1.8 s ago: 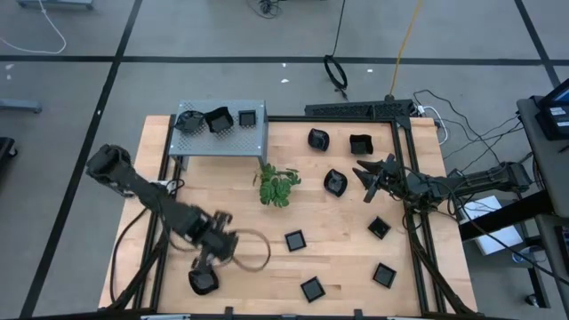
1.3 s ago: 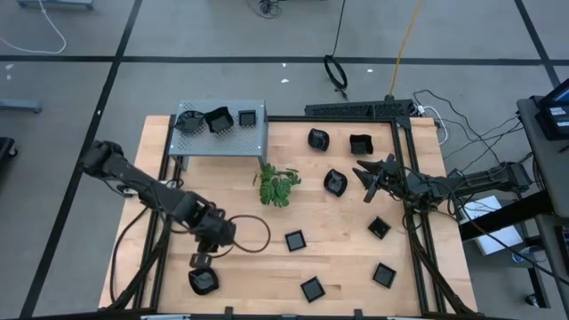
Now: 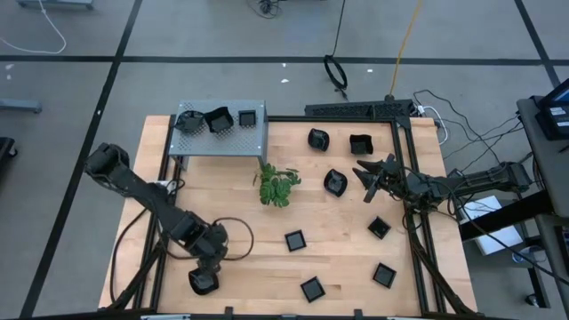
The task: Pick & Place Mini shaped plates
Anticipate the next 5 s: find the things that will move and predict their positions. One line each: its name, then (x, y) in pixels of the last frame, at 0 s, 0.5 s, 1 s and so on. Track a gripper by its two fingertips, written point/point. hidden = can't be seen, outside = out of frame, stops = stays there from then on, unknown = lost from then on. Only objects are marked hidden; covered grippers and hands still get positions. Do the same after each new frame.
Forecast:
black leaf-shaped mini plate: (204, 281) (204, 281) (204, 281) (206, 286) (219, 283) (255, 219) (258, 159) (228, 129) (200, 142) (197, 159) (202, 170)
robot's left gripper: (203, 253)/(207, 263) (197, 264)/(198, 275) (200, 265)/(200, 276) (199, 273)/(199, 274) (216, 272)/(216, 272) (250, 212)/(250, 212) (254, 144)/(254, 144) (218, 116)/(218, 116) (186, 111)/(186, 111) (193, 126)/(196, 127) (190, 166)/(194, 173)

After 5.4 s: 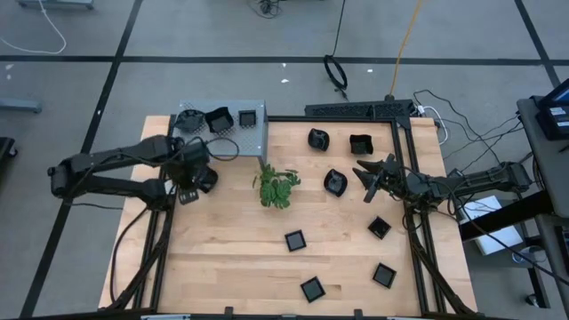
black leaf-shaped mini plate: (205, 179) (205, 179) (206, 179) (207, 179) (208, 179) (215, 178) (222, 178) (215, 156) (201, 129) (195, 120) (192, 119)
robot's left gripper: (190, 185)/(192, 193) (200, 189)/(201, 198) (208, 183)/(213, 189) (208, 182)/(214, 188) (210, 186)/(214, 189) (225, 198)/(225, 198) (229, 199)/(229, 200) (227, 170)/(227, 171) (200, 120)/(201, 120) (193, 118)/(193, 119) (188, 122)/(188, 123)

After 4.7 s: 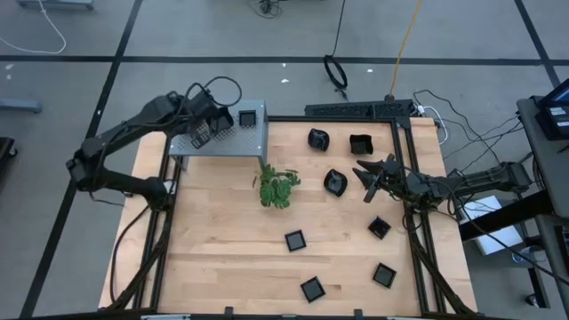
robot's left gripper: (190, 119)/(190, 119) (186, 122)/(186, 123) (188, 124)/(188, 125) (187, 123)/(187, 125) (182, 120)/(181, 128) (178, 112)/(178, 118) (227, 111)/(231, 117) (265, 139)/(266, 147) (272, 168)/(272, 177) (275, 183)/(275, 192) (276, 183)/(275, 192)

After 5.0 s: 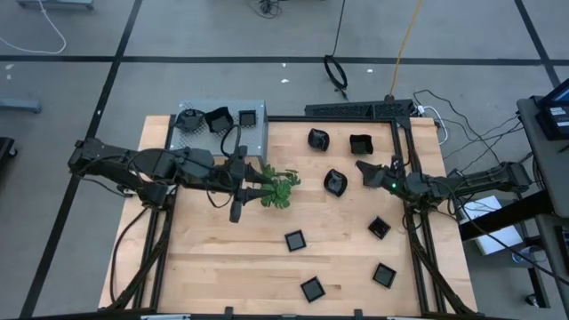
black leaf-shaped mini plate: (335, 182) (335, 182) (335, 182) (335, 182) (335, 182) (335, 182) (333, 183) (325, 194) (310, 211) (280, 225) (261, 237)
robot's right gripper: (357, 161)/(358, 161) (359, 158)/(361, 157) (370, 142)/(371, 140) (352, 148)/(358, 143) (342, 184)/(349, 182) (341, 182)/(348, 181) (342, 180)/(346, 180) (329, 184)/(329, 184) (315, 203)/(315, 203) (283, 209)/(283, 209) (264, 227)/(264, 227)

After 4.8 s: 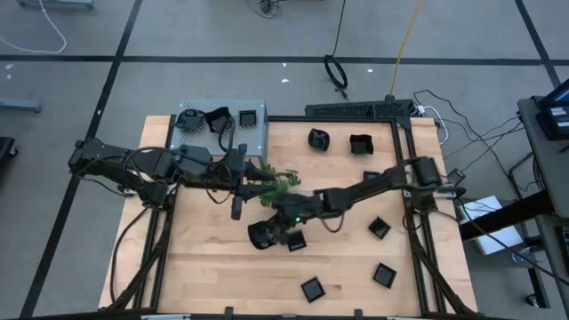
black leaf-shaped mini plate: (260, 236) (261, 239) (261, 239) (261, 238) (261, 238) (261, 238) (264, 238) (267, 236) (268, 235) (268, 234) (257, 198)
robot's left gripper: (277, 179)/(276, 188) (277, 181)/(276, 190) (272, 191)/(272, 200) (240, 214)/(238, 222) (239, 226)/(234, 232) (251, 239)/(245, 244) (253, 242)/(247, 246) (258, 237)/(253, 241) (259, 239)/(257, 242) (256, 250)/(256, 250) (260, 200)/(260, 201)
robot's right gripper: (265, 223)/(265, 223) (265, 228)/(265, 228) (263, 229)/(265, 223) (295, 216)/(296, 210) (336, 183)/(337, 178) (347, 178)/(348, 174) stops

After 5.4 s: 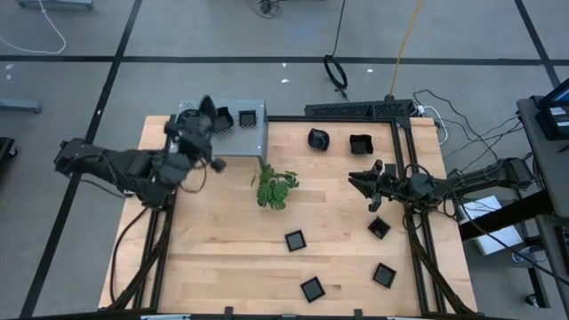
black leaf-shaped mini plate: (207, 110) (198, 115) (193, 118) stops
robot's left gripper: (216, 124)/(217, 124) (199, 120)/(199, 120) (193, 123)/(193, 123) (193, 124)/(194, 125) (190, 121)/(191, 125) (185, 115)/(190, 126) (215, 120)/(220, 131) (263, 160)/(264, 173) (269, 183)/(270, 197) (278, 175)/(279, 191) (278, 172)/(279, 187)

